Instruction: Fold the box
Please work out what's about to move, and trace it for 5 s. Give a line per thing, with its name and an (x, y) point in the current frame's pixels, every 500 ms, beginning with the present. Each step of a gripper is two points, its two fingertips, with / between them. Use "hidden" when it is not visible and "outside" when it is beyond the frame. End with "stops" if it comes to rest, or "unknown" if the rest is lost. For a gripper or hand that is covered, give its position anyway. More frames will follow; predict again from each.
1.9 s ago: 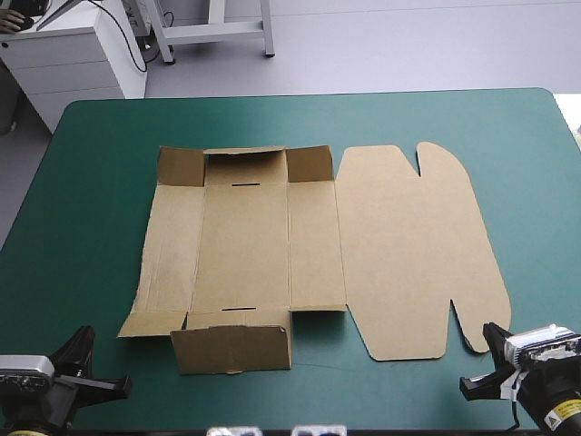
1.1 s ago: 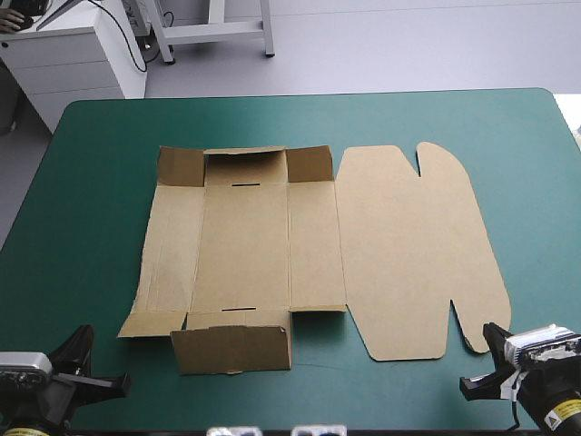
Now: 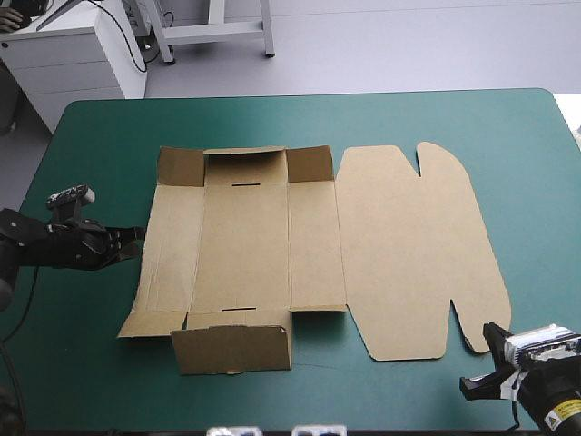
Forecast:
brown cardboard box: (317, 253) (317, 253) (317, 253) (317, 253) (318, 253) (334, 249) (344, 247) (346, 247) (345, 250) (343, 269) (302, 293)
left gripper: (141, 249)/(139, 253) (125, 265)/(123, 271) (123, 273)/(119, 280) (139, 266)/(113, 280) (168, 259)/(140, 278) (196, 252)/(169, 271) (212, 248)/(187, 264) (210, 249)/(195, 258) (205, 251)/(199, 254) (201, 227)/(194, 227) (204, 213)/(199, 209)

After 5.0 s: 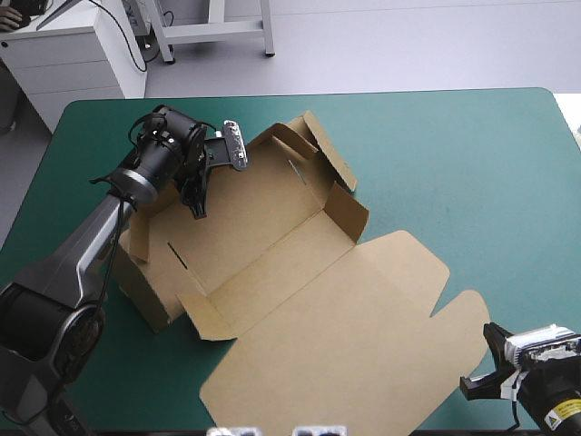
brown cardboard box: (304, 292) (275, 294) (286, 295) (295, 288) (301, 267) (297, 254) (288, 250) (289, 251) (290, 252) (298, 259) (309, 272)
left gripper: (202, 215)/(196, 212) (241, 177)/(240, 169) (257, 178)/(257, 170) (269, 172)/(268, 164) (271, 152)/(270, 143) (261, 145)/(260, 137) (257, 151)/(256, 143) (259, 151)/(258, 143) (260, 153)/(260, 145) (267, 160)/(266, 152) (283, 184)/(282, 175)

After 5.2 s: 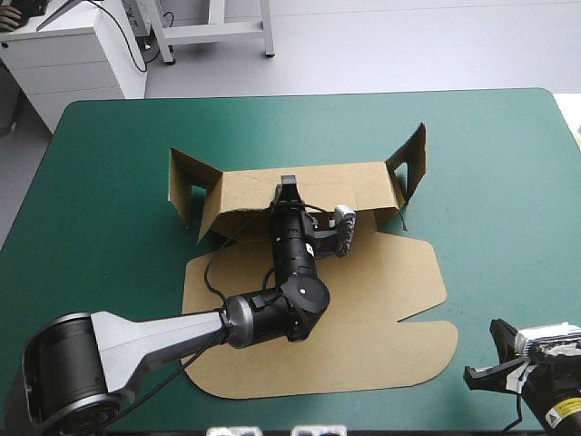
brown cardboard box: (312, 276) (317, 281) (311, 283) (302, 293) (304, 292) (304, 289) stops
left gripper: (288, 192)/(288, 183) (285, 194)/(285, 186) (272, 196)/(271, 188) (261, 207)/(259, 199) (258, 188)/(256, 180) (267, 180)/(266, 172) (277, 172)/(277, 163) stops
right gripper: (492, 322)/(499, 320) (492, 322)/(499, 320) (493, 322)/(500, 319) (493, 322)/(500, 319) (493, 322)/(500, 319) (492, 299)/(498, 297) (490, 276)/(496, 273) (453, 157)/(458, 153) (420, 107)/(424, 103) (408, 134)/(410, 130) (411, 146)/(412, 141)

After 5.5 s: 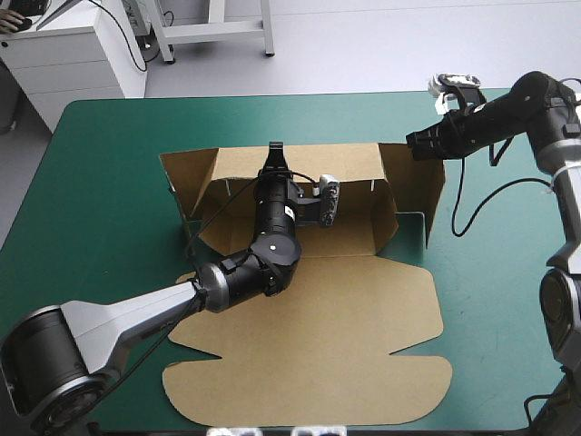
brown cardboard box: (303, 286) (303, 286) (303, 286) (303, 286) (302, 287) (301, 288) (299, 289) (296, 291) (290, 292) (276, 292) (275, 292)
right gripper: (413, 158)/(414, 153) (419, 127)/(420, 120) (424, 129)/(425, 122) (421, 156)/(422, 150) (412, 180)/(413, 173) (403, 204)/(403, 197) (389, 217)/(389, 209) (380, 221)/(380, 214) (376, 229)/(376, 222) (368, 244)/(366, 237) (359, 246)/(357, 239)

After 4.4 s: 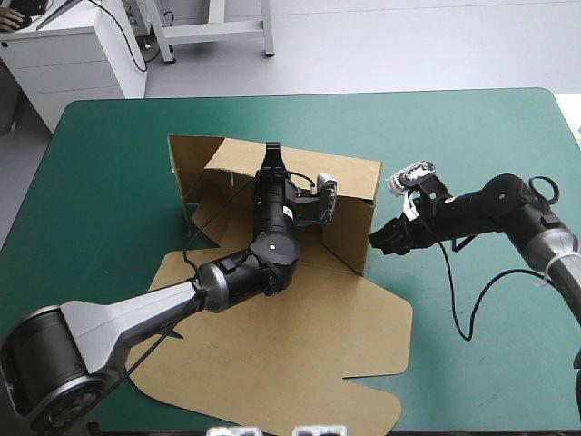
brown cardboard box: (276, 292) (275, 292) (275, 292) (277, 293) (290, 294) (312, 292) (323, 289) (325, 290) (326, 292) (328, 294) (340, 300)
left gripper: (273, 172)/(273, 163) (273, 172)/(273, 163) (273, 172)/(273, 163) (274, 172)/(274, 163) (278, 180)/(278, 148) (295, 197)/(296, 149) (308, 222)/(310, 176) (270, 228)/(270, 187) (202, 216)/(196, 184) (134, 205)/(123, 181) (108, 196)/(96, 181)
right gripper: (370, 243)/(369, 237) (361, 246)/(359, 239) (348, 245)/(347, 237) (349, 225)/(357, 218) (357, 210)/(380, 204) (365, 196)/(384, 191) (372, 182)/(380, 179) (376, 179)/(382, 176) (379, 182)/(386, 180) (383, 186)/(389, 183) (394, 204)/(401, 203)

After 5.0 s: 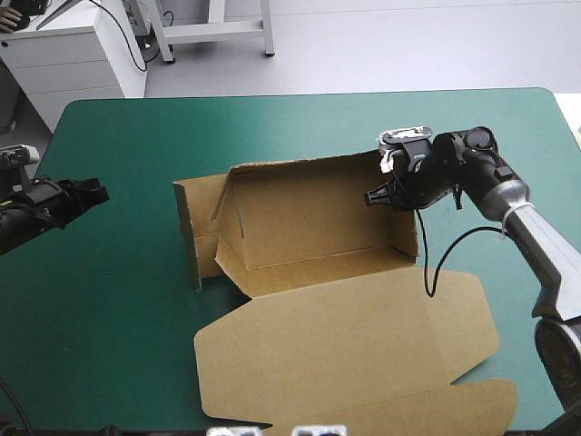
brown cardboard box: (342, 301) (349, 302) (351, 304) (352, 300) (352, 300) (352, 300) (347, 304) (350, 283) (348, 268) (345, 256) (343, 246)
left gripper: (108, 195)/(97, 181) (109, 192)/(100, 178) (109, 192)/(100, 178) (109, 193)/(101, 179) (111, 194)/(103, 181) (114, 196)/(109, 186) (114, 195)/(110, 186) (114, 193)/(110, 184) (142, 191)/(138, 183) (176, 190)/(173, 182) (202, 189)/(200, 181)
right gripper: (396, 207)/(402, 205) (413, 216)/(420, 215) (403, 214)/(410, 213) (393, 209)/(405, 207) (386, 199)/(418, 195) (387, 220)/(420, 216) (393, 228)/(406, 226) (405, 205)/(413, 203) (407, 193)/(414, 191) (406, 184)/(413, 182) (406, 177)/(412, 174)

